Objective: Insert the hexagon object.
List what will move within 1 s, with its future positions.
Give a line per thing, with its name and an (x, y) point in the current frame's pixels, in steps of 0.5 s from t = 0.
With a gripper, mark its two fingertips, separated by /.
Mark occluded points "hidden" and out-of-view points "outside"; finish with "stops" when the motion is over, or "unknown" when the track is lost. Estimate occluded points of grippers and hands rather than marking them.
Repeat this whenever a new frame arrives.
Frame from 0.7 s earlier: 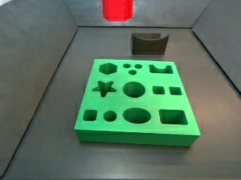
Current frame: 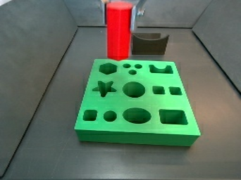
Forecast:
red hexagonal peg: (119, 31) (115, 49) (112, 50)
robot gripper: (105, 23)/(133, 29) (105, 42)/(126, 49) (102, 43)/(122, 50)

